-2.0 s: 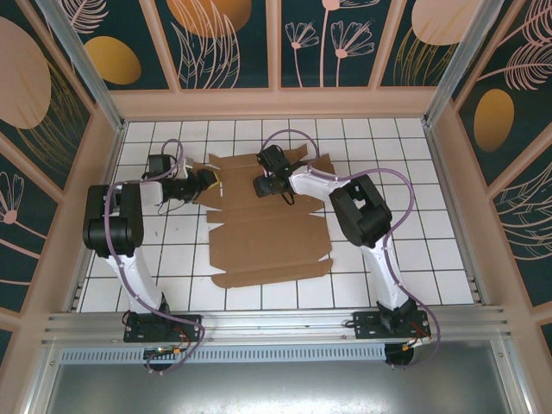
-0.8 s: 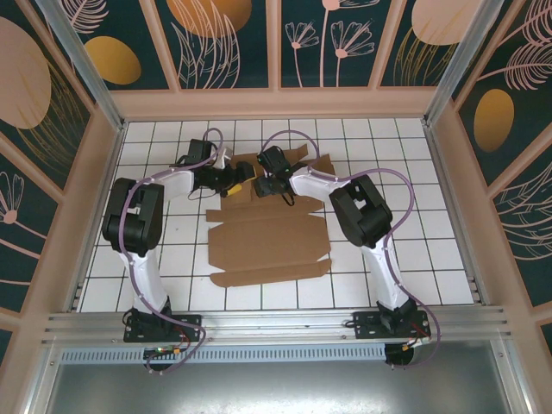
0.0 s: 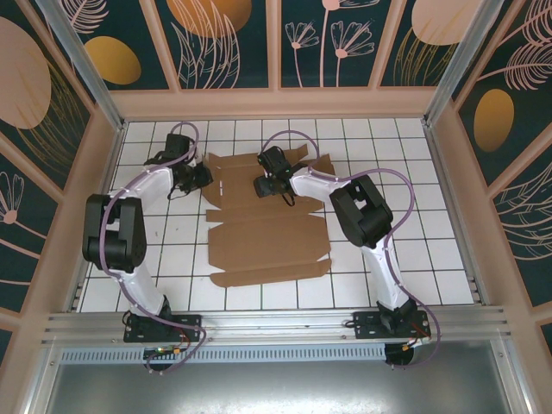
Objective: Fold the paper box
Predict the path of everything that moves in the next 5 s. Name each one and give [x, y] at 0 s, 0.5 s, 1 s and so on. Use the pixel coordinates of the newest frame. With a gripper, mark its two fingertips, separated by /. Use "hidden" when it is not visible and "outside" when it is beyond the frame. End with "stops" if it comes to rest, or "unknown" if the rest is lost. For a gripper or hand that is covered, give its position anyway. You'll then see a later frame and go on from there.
brown cardboard box blank: [267, 216] [266, 216] [266, 216] [266, 216] [266, 216] [267, 216] [267, 218] [263, 223] [263, 223] [258, 215] [269, 200]
robot's left gripper: [204, 181]/[209, 179] [203, 189]/[204, 189] [194, 187]/[213, 181] [200, 223]/[221, 214] [205, 219]/[222, 211] [219, 207]/[232, 201] [227, 202]/[241, 196] [244, 170]/[244, 170] [262, 214]/[262, 214] [253, 199]/[253, 198] [257, 182]/[257, 182]
robot's right gripper: [261, 188]/[277, 183] [262, 188]/[277, 183] [263, 188]/[277, 183] [262, 188]/[277, 183] [263, 188]/[277, 183] [263, 188]/[277, 183] [263, 188]/[278, 183] [270, 183]/[280, 181] [281, 186]/[290, 185] [289, 193]/[299, 192] [294, 209]/[308, 209]

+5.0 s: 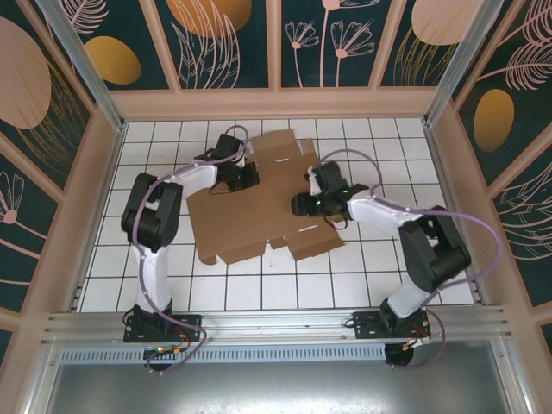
brown cardboard box blank: [269, 200] [269, 200] [272, 199] [272, 198] [263, 198] [253, 198] [242, 198] [241, 196] [242, 200] stops
robot's left gripper: [257, 182]/[257, 182] [235, 203]/[235, 203] [240, 200]/[240, 200] [240, 200]/[240, 200] [238, 199]/[238, 199] [250, 208]/[250, 208] [229, 167]/[231, 164] [235, 153]/[241, 144] [242, 148]/[246, 141] [243, 148]/[243, 148] [238, 149]/[239, 149]
robot's right gripper: [294, 208]/[308, 207] [309, 164]/[330, 167] [320, 184]/[337, 189] [317, 189]/[324, 194] [317, 182]/[319, 182] [289, 162]/[291, 160] [283, 163]/[284, 160] [275, 155]/[276, 153] [271, 159]/[272, 156] [269, 167]/[273, 157] [252, 179]/[259, 168]

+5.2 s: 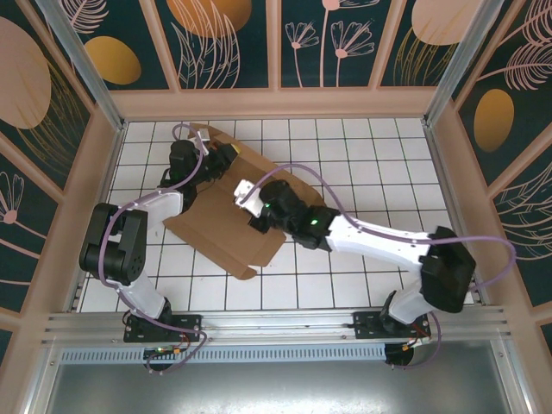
brown cardboard box blank: [239, 201] [240, 205] [236, 211] [238, 212] [241, 213] [241, 214] [241, 214] [241, 214] [239, 215] stops
robot's left gripper: [238, 150]/[238, 149] [231, 155]/[231, 155] [219, 160]/[219, 159] [219, 165]/[219, 164] [221, 167]/[222, 166] [219, 171]/[220, 170] [219, 171]/[219, 170] [219, 171]/[219, 171] [215, 171]/[215, 171] [212, 172]/[213, 172] [210, 173]/[210, 173]
robot's right gripper: [247, 203]/[247, 202] [249, 250]/[249, 250] [256, 249]/[256, 249] [272, 241]/[273, 241] [282, 233]/[287, 229] [288, 174]/[302, 173] [285, 169]/[298, 174] [278, 171]/[284, 175] [300, 175]/[307, 177] [290, 204]/[301, 204] [285, 201]/[297, 202]

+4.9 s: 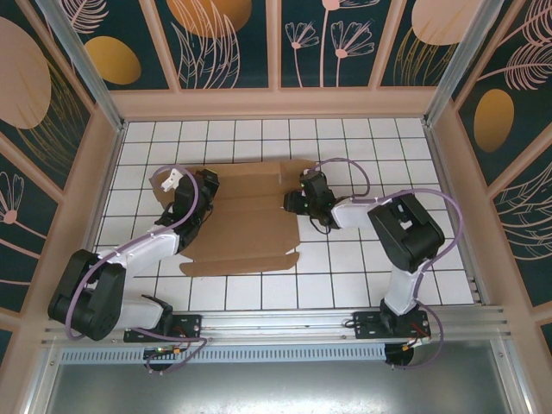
brown cardboard box blank: [236, 216] [235, 216] [233, 218] [233, 219] [233, 220] [233, 220] [232, 221] [231, 221] [229, 225] [226, 228] [224, 231]
robot's right gripper: [288, 200]/[300, 201] [263, 197]/[272, 198] [266, 195]/[277, 194] [349, 154]/[358, 155] [329, 175]/[337, 174] [299, 191]/[305, 188] [298, 191]/[304, 187] [312, 149]/[317, 148] [293, 179]/[297, 178] [283, 190]/[286, 188] [277, 198]/[283, 192]

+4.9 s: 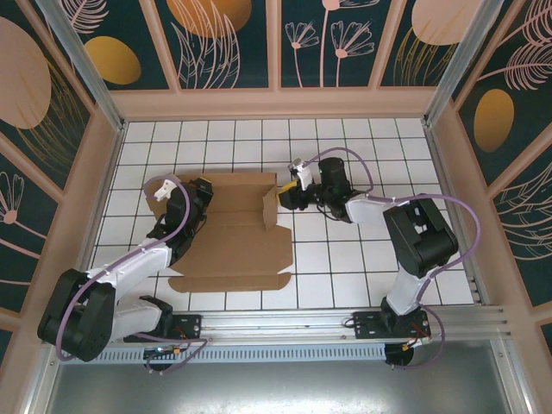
brown cardboard box blank: [224, 231] [223, 231] [225, 230] [226, 228] [227, 226] [229, 224] [231, 222] [232, 220] stops
robot's right gripper: [276, 196]/[282, 190] [276, 203]/[281, 197] [270, 207]/[278, 197] [271, 200]/[282, 189] [268, 192]/[278, 183] [270, 184]/[276, 180] [271, 175]/[275, 173] [272, 173]/[284, 170] [278, 193]/[297, 183] [274, 182]/[285, 177] [278, 177]/[279, 176]

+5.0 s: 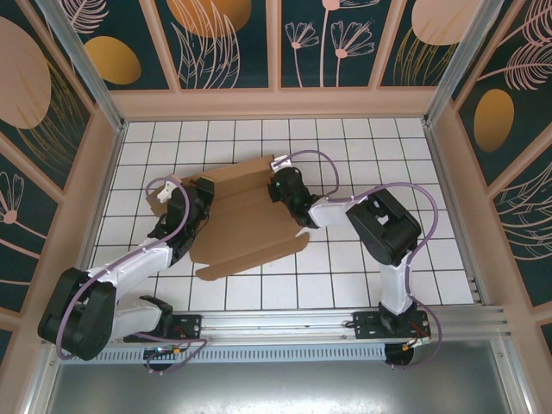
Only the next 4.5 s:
brown cardboard box blank: [232, 216] [236, 220] [237, 219] [241, 219] [253, 220] [259, 221] [262, 221] [262, 220] [268, 219] [268, 219]
robot's left gripper: [209, 181]/[209, 180] [215, 181]/[215, 181] [218, 179]/[218, 179] [219, 178]/[219, 178] [205, 193]/[219, 177] [189, 182]/[204, 172] [214, 184]/[221, 179] [219, 181]/[220, 181] [202, 179]/[205, 175] [213, 208]/[214, 207]
robot's right gripper: [278, 177]/[279, 176] [284, 187]/[298, 181] [285, 184]/[299, 178] [286, 180]/[292, 177] [301, 181]/[305, 179] [307, 182]/[311, 181] [307, 182]/[311, 181] [308, 182]/[311, 181] [315, 180]/[317, 180] [316, 180]/[318, 180]

